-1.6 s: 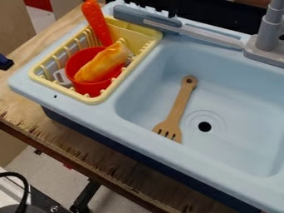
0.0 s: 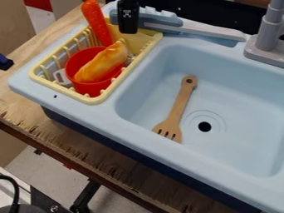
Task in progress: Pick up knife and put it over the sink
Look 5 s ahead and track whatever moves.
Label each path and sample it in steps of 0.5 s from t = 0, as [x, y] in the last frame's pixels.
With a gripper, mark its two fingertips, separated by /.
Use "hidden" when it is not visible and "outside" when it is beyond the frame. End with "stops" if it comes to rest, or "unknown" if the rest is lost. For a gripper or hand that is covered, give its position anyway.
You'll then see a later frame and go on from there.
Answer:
toy knife with blue-grey handle: [175, 25] [175, 25] [176, 23] [174, 11] [175, 11] [177, 14] [188, 38] [213, 92] [230, 117] [231, 121] [233, 124]
black robot gripper: [128, 32]/[126, 17] [130, 34]/[127, 17] [129, 30]/[127, 16] [130, 27]/[127, 14] [125, 31]/[122, 17] [119, 36]/[115, 23] [125, 61]/[121, 46] [148, 114]/[144, 98] [172, 143]/[166, 125] [177, 146]/[167, 120] [183, 149]/[169, 116]

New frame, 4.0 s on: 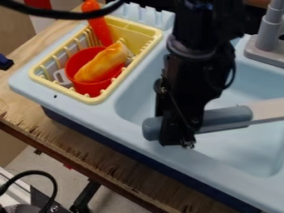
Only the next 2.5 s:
toy knife with blue-grey handle: [230, 117] [231, 121] [233, 124] stops
black robot gripper: [172, 143]/[166, 125] [177, 146]/[167, 120] [183, 149]/[169, 116] [195, 118]/[175, 89] [201, 78]/[173, 54] [183, 65]/[155, 47]

